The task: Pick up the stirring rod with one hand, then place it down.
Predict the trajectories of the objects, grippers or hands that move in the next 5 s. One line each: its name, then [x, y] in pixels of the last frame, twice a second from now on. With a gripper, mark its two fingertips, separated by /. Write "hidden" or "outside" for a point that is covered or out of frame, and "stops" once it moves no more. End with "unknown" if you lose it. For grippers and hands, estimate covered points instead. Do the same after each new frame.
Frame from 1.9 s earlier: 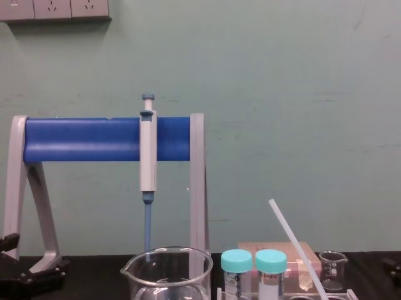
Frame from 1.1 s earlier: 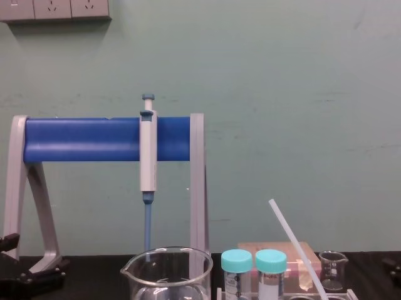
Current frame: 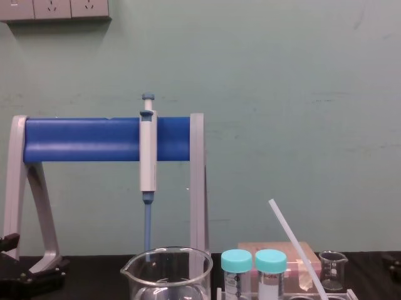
white plastic stirring rod: [314, 277] [314, 277] [314, 277] [314, 277] [314, 277] [314, 277] [316, 276] [321, 276] [320, 260] [320, 231] [334, 163]
right black gripper: [385, 262]/[400, 251] [331, 226]/[372, 214] [294, 221]/[334, 209] [270, 222]/[309, 210] [267, 229]/[305, 218] [270, 229]/[302, 219] [277, 227]/[296, 221] [285, 225]/[292, 223] [289, 205]/[294, 204] [294, 174]/[299, 172] [315, 105]/[320, 104]

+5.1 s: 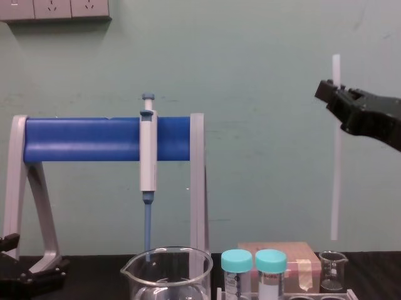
white plastic stirring rod: [337, 148] [345, 140] [348, 141] [347, 143] [347, 145] [347, 146] [346, 146] [344, 152] [341, 163] [338, 174] [332, 204]
right black gripper: [320, 90]/[325, 89] [328, 81]/[333, 80] [330, 83]/[335, 81] [329, 84]/[334, 83] [328, 86]/[333, 85] [328, 87]/[333, 85] [327, 87]/[332, 85] [324, 93]/[329, 92] [321, 104]/[326, 103] [317, 115]/[322, 114] [309, 148]/[314, 146]

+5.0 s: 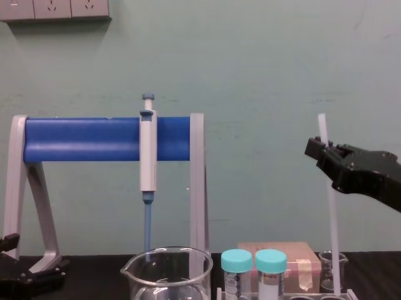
white plastic stirring rod: [332, 204] [326, 221] [322, 239] [323, 256] [326, 266] [329, 271] [318, 277] stops
right black gripper: [309, 148]/[314, 146] [303, 163]/[308, 161] [300, 181]/[305, 179] [298, 199]/[303, 197] [299, 210]/[304, 208] [299, 215]/[306, 213] [291, 217]/[312, 210] [283, 217]/[320, 207] [311, 213]/[354, 204] [350, 216]/[397, 208] [352, 226]/[399, 218]

